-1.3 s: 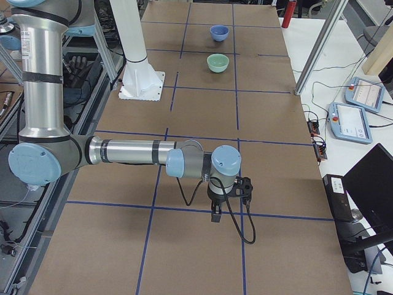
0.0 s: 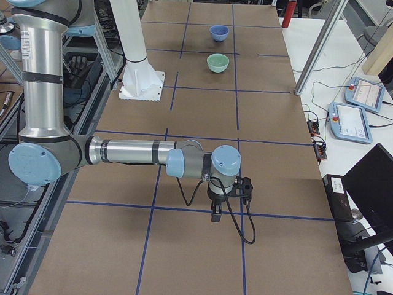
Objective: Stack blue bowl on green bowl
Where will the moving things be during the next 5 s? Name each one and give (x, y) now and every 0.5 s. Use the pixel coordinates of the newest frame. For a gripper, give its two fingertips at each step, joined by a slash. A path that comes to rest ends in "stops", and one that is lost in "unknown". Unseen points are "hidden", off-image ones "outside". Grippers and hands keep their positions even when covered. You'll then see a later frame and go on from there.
blue bowl: (219, 33) (219, 33) (219, 33) (219, 33) (219, 33) (219, 33) (219, 32) (220, 31) (222, 30) (224, 35) (221, 45)
right gripper: outside (219, 22)/(219, 20) (219, 26)/(219, 24) (218, 29)/(218, 27) (218, 29)/(218, 28) (217, 29)/(217, 28) (218, 28)/(218, 27) (219, 26)/(218, 25) (220, 25)/(220, 24) (221, 30)/(220, 28) (218, 39)/(217, 38)

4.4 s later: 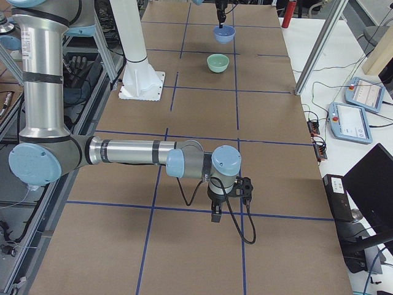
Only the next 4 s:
blue bowl: (224, 34) (221, 43) (219, 53) (217, 60) stops
right gripper: (221, 28)/(220, 27) (218, 38)/(218, 37) (216, 47)/(215, 46) (214, 54)/(214, 53) (216, 55)/(215, 52) outside outside outside outside

